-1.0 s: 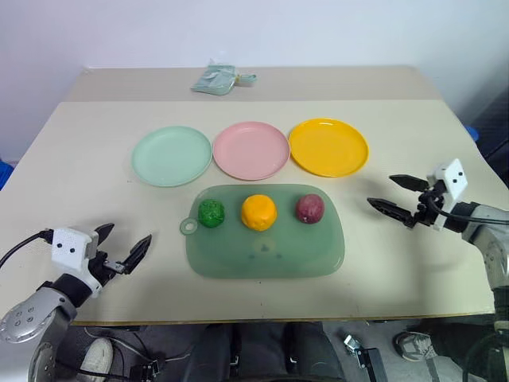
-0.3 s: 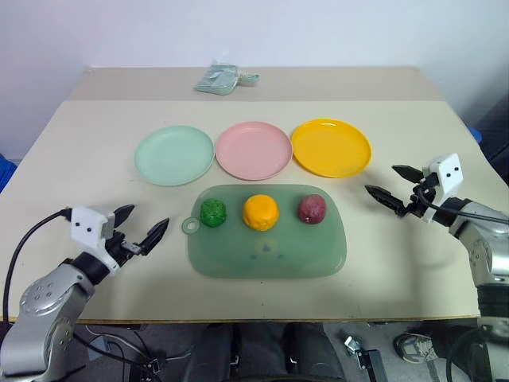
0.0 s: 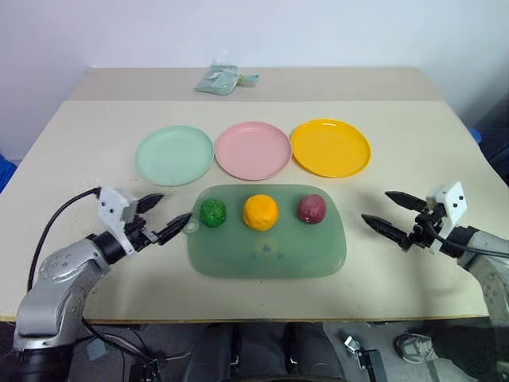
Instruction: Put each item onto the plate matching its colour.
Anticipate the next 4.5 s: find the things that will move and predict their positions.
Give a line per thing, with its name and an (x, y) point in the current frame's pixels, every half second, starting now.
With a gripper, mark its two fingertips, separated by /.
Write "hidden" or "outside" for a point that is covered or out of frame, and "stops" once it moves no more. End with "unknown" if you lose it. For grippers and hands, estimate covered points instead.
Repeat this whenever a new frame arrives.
green lime: (212, 213) (206, 200) (180, 174) (157, 161) (157, 162) (157, 162) (157, 162) (156, 163) (151, 165) (151, 165)
yellow-orange citrus fruit: (259, 213) (264, 213) (264, 213) (264, 213) (269, 199) (296, 145) (338, 152) stops
purple-red passion fruit: (311, 208) (315, 209) (315, 209) (315, 209) hidden (315, 209) (315, 209) (309, 203) (258, 148) (261, 151)
left gripper: (165, 194)/(192, 213) (196, 187)/(218, 208) (173, 165)/(199, 174) (162, 159)/(185, 167) (203, 193)/(224, 223) (217, 204)/(239, 234) (221, 207)/(243, 237) (223, 204)/(244, 233) (178, 174)/(211, 191) (160, 174)/(196, 190)
right gripper: (385, 193)/(361, 215) (361, 202)/(341, 232) (341, 193)/(321, 224) (302, 180)/(282, 211) (279, 180)/(261, 209) (304, 138)/(283, 157) (323, 153)/(301, 178) (313, 188)/(298, 207) (261, 137)/(247, 149) (309, 141)/(286, 162)

